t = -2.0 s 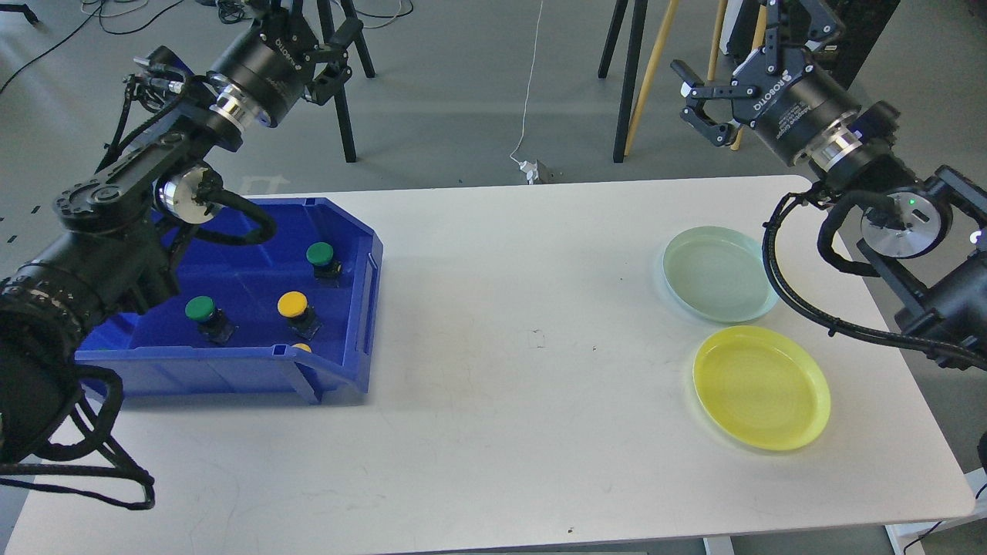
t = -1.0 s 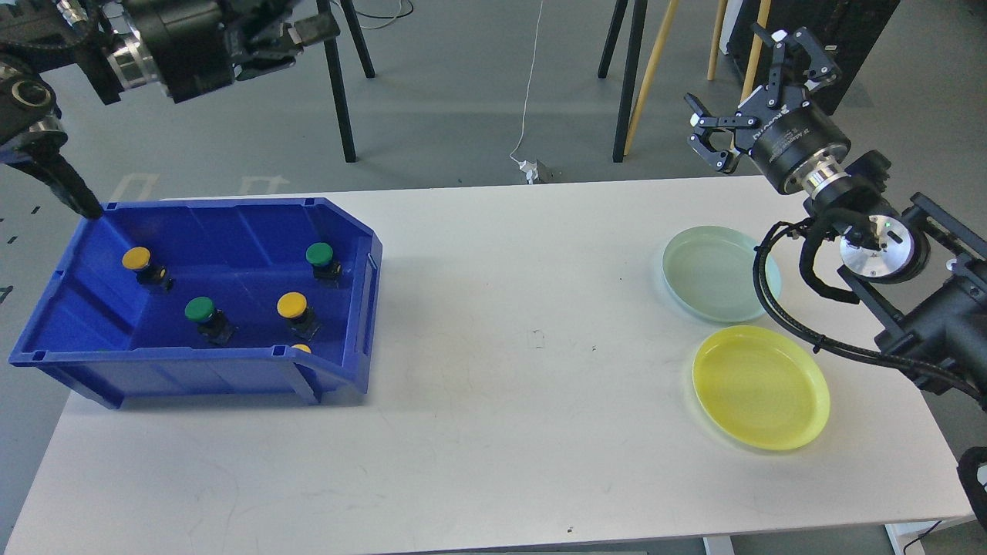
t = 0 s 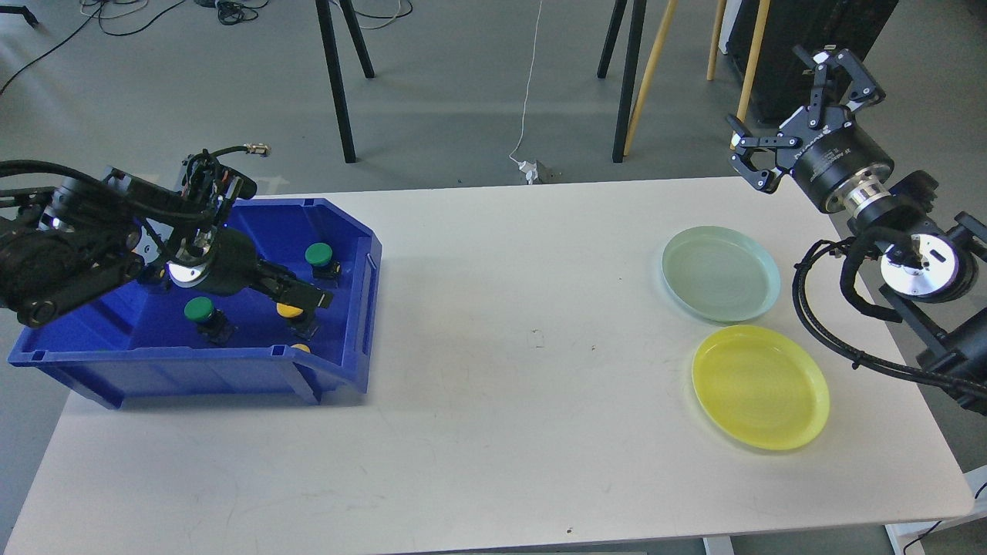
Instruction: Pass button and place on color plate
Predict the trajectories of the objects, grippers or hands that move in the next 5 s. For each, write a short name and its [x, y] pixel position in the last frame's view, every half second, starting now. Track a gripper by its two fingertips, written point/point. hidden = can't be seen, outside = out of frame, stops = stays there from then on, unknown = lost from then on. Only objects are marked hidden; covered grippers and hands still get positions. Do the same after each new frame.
yellow push button: [298, 315] [298, 315] [301, 315] [297, 292] [293, 260] [432, 127] [546, 116] [565, 140] [563, 139] [560, 139] [598, 137]
robot's left gripper: [320, 299]/[275, 276] [311, 315]/[265, 295] [312, 317]/[282, 305] [305, 312]/[288, 304] [292, 294]/[291, 294] [399, 81]/[398, 81] [526, 110]/[526, 112] [546, 136]/[546, 138] [542, 136]/[542, 138] [541, 129]/[540, 137] [517, 99]/[516, 151]
robot's right gripper: [796, 48]/[733, 111] [798, 54]/[735, 116] [798, 61]/[734, 121] [802, 65]/[737, 125] [800, 68]/[735, 128] [781, 65]/[724, 132] [683, 93]/[643, 164] [607, 99]/[576, 169] [574, 99]/[551, 153] [554, 122]/[554, 122] [599, 125]/[598, 126]

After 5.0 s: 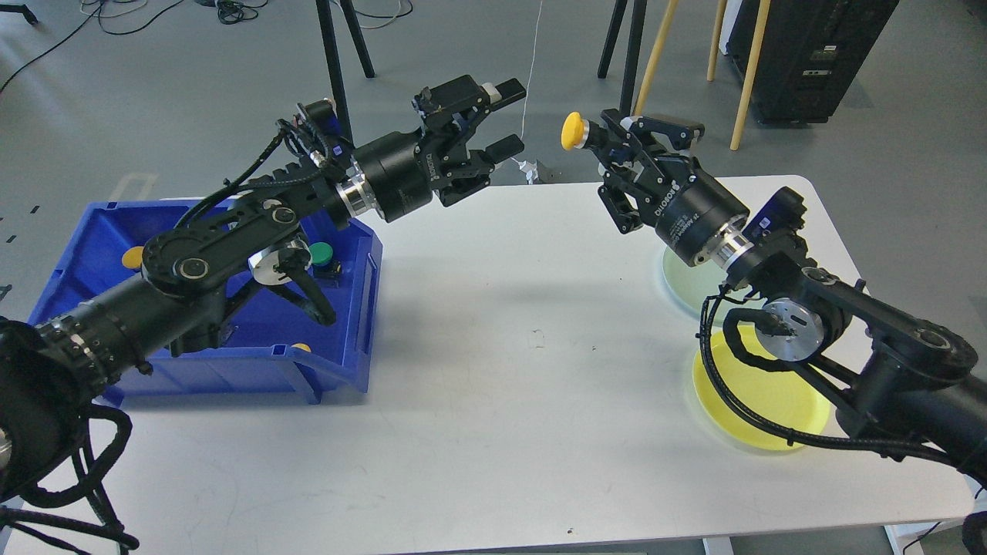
yellow push button: [600, 137] [775, 349] [791, 373] stops
green push button: [208, 319] [208, 319] [208, 319] [208, 319] [209, 319] [210, 319] [220, 316] [227, 316] [229, 315] [243, 292] [354, 163]
robot's left gripper: [514, 95]/[513, 147] [361, 63]/[355, 106] [286, 225]/[243, 200] [225, 304]/[182, 280] [223, 319]/[184, 301] [199, 321]/[188, 315] [222, 321]/[182, 304] [230, 319]/[189, 304] [234, 316]/[200, 304] [225, 295]/[223, 294] [378, 117]/[376, 117]
robot's right gripper: [605, 129]/[605, 130] [777, 337]/[774, 342] [807, 353]/[772, 406] [875, 138]/[802, 195] [847, 96]/[774, 159] [847, 107]/[775, 168] [848, 119]/[777, 179] [848, 121]/[777, 180] [847, 129]/[777, 188] stops

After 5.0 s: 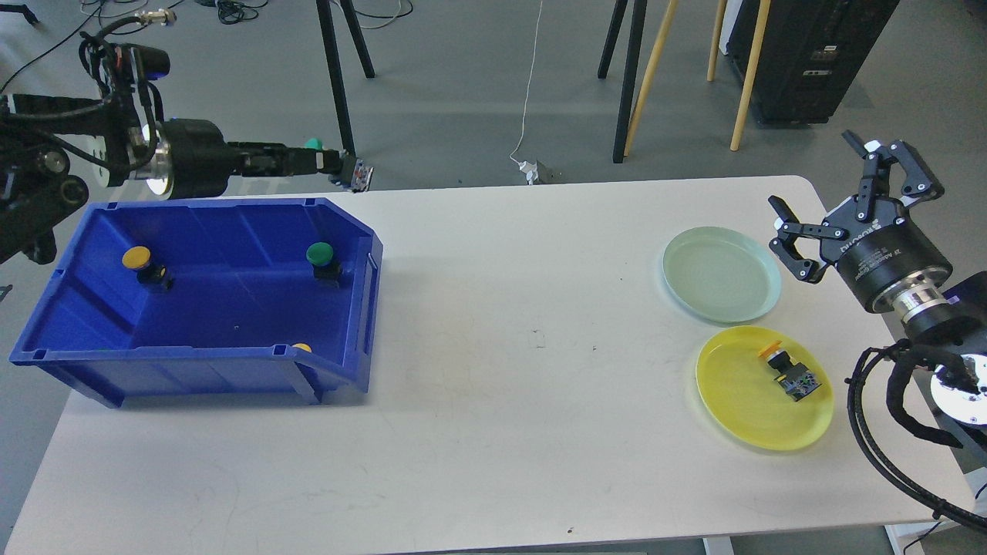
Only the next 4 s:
green push button: [339, 165] [506, 143] [560, 136] [558, 137] [555, 136] [552, 139] [603, 134] [727, 249] [743, 272]
robot's left gripper: [350, 135]/[348, 135] [549, 143]/[547, 146] [546, 141]/[544, 144] [542, 141]/[541, 143] [541, 140]/[540, 142] [536, 125]/[525, 162] [528, 119]/[518, 163] stops
robot's right gripper: [845, 132]/[777, 191] [771, 127]/[724, 191] [651, 104]/[619, 169] [575, 108]/[554, 162] [550, 123]/[548, 126] [554, 125]/[554, 126] [598, 125]/[598, 126] [739, 246]/[730, 261] [756, 231]/[723, 281]

